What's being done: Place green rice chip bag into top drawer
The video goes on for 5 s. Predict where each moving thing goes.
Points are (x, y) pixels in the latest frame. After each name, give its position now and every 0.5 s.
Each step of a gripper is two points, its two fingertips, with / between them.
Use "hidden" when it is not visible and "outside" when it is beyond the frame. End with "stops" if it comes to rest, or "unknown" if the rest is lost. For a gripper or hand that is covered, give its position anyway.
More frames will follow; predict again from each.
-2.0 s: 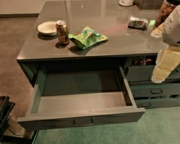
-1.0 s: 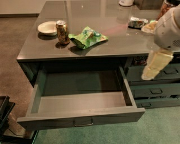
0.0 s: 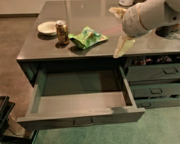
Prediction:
green rice chip bag: (87, 38) (87, 38) (87, 38) (87, 38) (87, 38) (87, 38) (86, 38) (86, 37) (87, 39) (90, 42) (92, 45)
robot gripper: (110, 10)/(115, 57) (107, 10)/(113, 57) (98, 9)/(107, 53) (88, 11)/(100, 50) (80, 17)/(90, 47) (75, 20)/(87, 49) (72, 26)/(82, 48) (74, 30)/(79, 44) (77, 33)/(81, 45) (80, 36)/(85, 48) (84, 40)/(89, 50)

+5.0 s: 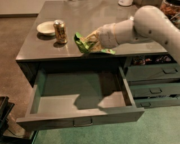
green rice chip bag: (92, 45) (95, 51) (96, 54) (94, 62) (92, 71) (89, 80) (87, 90) (80, 92) (78, 92) (79, 90) (80, 88)
robot gripper: (84, 40)/(89, 50) (87, 46)/(94, 56) (88, 48)/(95, 58) (87, 57)/(95, 65) (86, 66)/(95, 74) (84, 76)/(94, 84) (83, 86)/(93, 94) (77, 91)/(87, 97) (75, 94)/(84, 97) (76, 93)/(85, 96) (77, 92)/(86, 95)

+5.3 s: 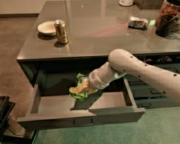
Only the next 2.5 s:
green rice chip bag: (81, 87) (80, 85) stops
robot gripper: (78, 92)/(86, 94) (77, 89)/(86, 91) (77, 88)/(85, 89) (77, 88)/(85, 89) (75, 88)/(86, 90) (74, 87)/(87, 91)

